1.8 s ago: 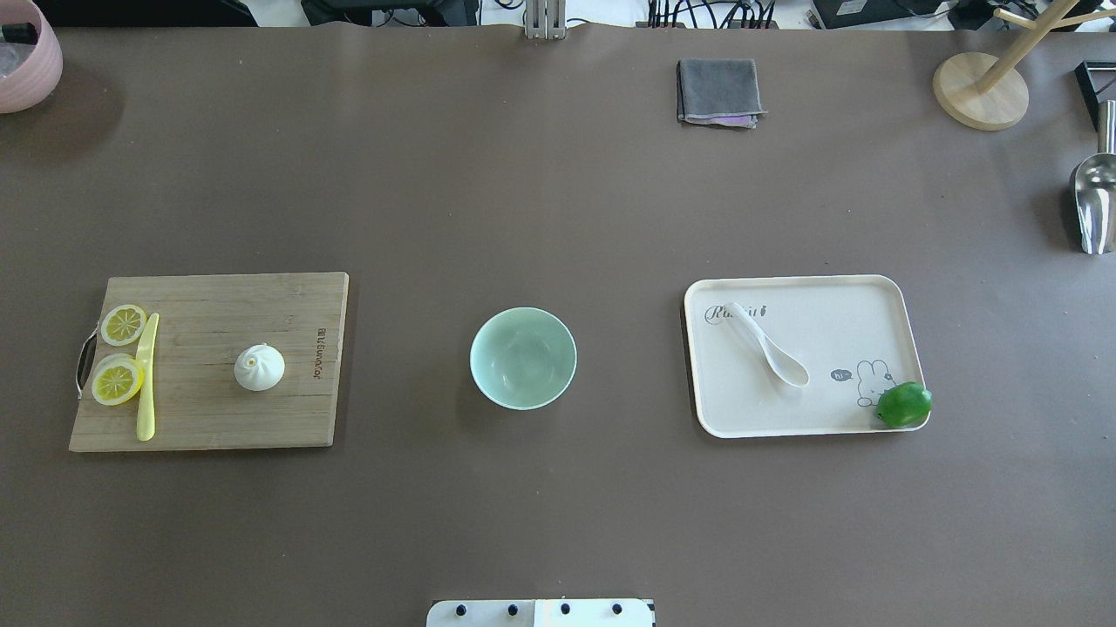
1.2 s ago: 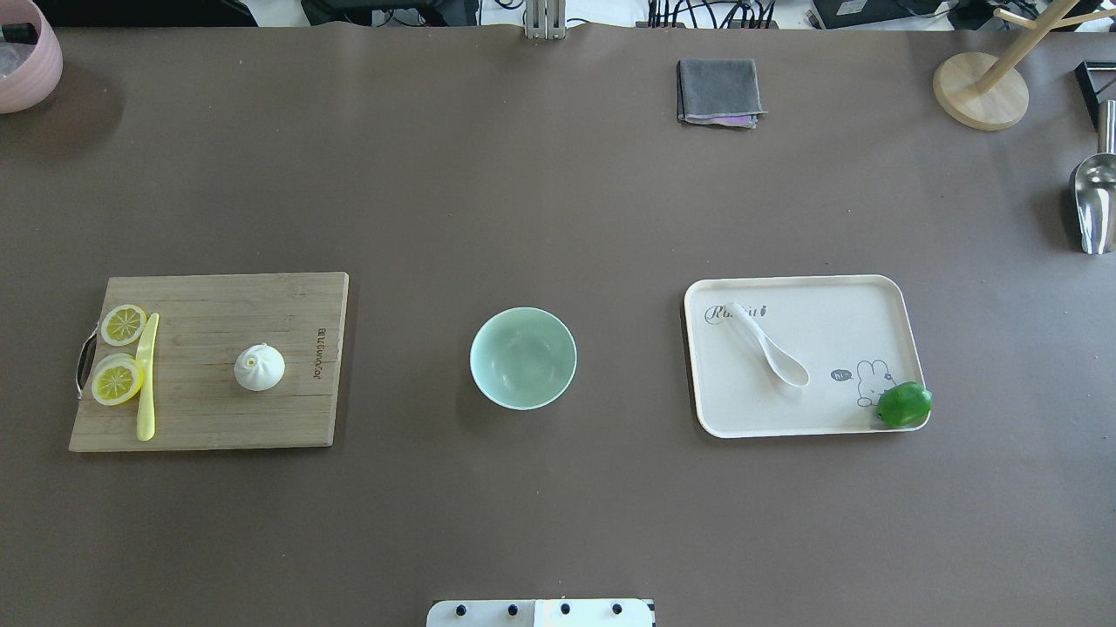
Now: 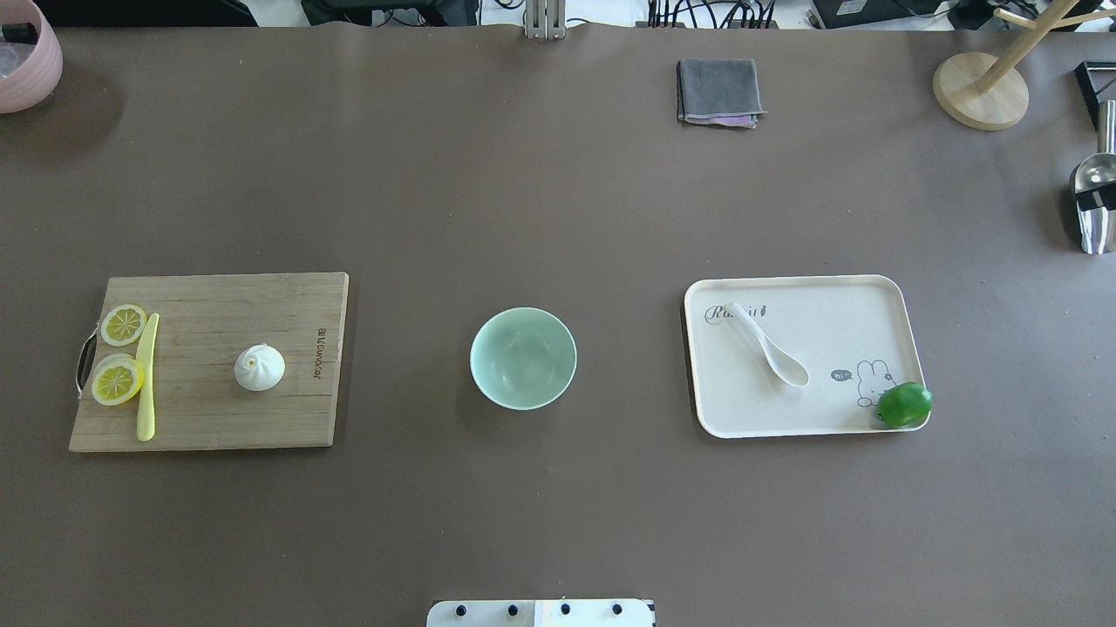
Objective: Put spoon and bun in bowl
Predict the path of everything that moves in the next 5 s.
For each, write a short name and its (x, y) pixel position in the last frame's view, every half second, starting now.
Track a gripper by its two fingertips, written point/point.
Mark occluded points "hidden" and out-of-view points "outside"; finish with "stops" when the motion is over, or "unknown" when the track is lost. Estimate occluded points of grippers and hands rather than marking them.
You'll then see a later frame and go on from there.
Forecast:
white ceramic spoon: (772, 348) (772, 348) (772, 348) (772, 348) (772, 348) (769, 348) (757, 347) (664, 352) (565, 344) hidden hidden
robot's left gripper: outside outside/(6, 278) (14, 262)/(60, 291) (22, 259)/(68, 289) (30, 257)/(74, 287) (31, 257)/(76, 286) (31, 258)/(76, 288) (32, 260)/(76, 289) (35, 264)/(79, 294) (40, 270)/(84, 298) (55, 263)/(99, 289)
robot's right gripper: (1067, 204)/outside (919, 253)/(973, 233) (786, 300)/(836, 265) (744, 337)/(791, 299) (747, 346)/(786, 314) (742, 333)/(759, 320) (727, 325)/(737, 319) (646, 325)/(658, 324) (561, 320)/(572, 326) (527, 313)/(537, 321) (522, 281)/(559, 303)

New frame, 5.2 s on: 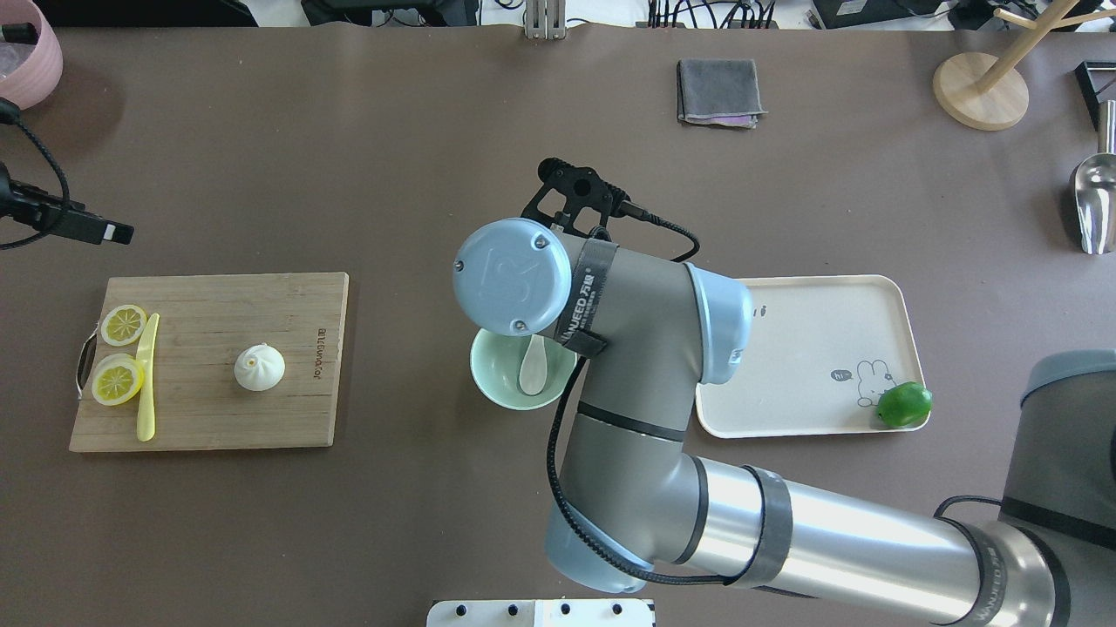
white steamed bun: (260, 367) (260, 367) (259, 364) (257, 361) (292, 354) (374, 343) (457, 333) (487, 336) (494, 346) (500, 355) (502, 359)
robot's left gripper: (94, 266)/(138, 287) (196, 308)/(241, 331) (235, 361)/(275, 388) (254, 383)/(276, 399) (256, 363)/(264, 368) (345, 330)/(352, 334) (479, 351)/(484, 353) (513, 364)/(540, 369) (474, 347)/(525, 356) (352, 315)/(395, 328) (123, 284)/(161, 310)
robot's right gripper: (532, 257)/(593, 286) (657, 200)/(735, 213) (758, 169)/(834, 169) (815, 153)/(890, 148) (876, 136)/(949, 127) (985, 140)/(1051, 122) (1053, 146)/(1112, 126) (1062, 144)/outside (1113, 149)/outside outside outside

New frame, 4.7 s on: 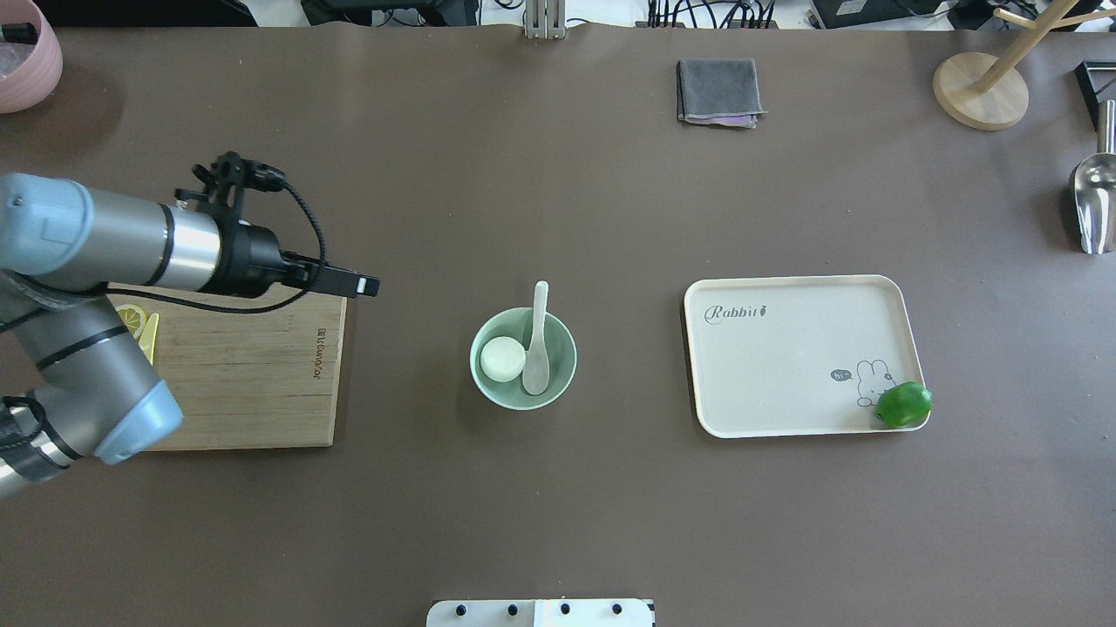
robot's left gripper: (287, 302)/(327, 318) (41, 277)/(80, 307) outside outside outside outside outside outside stops

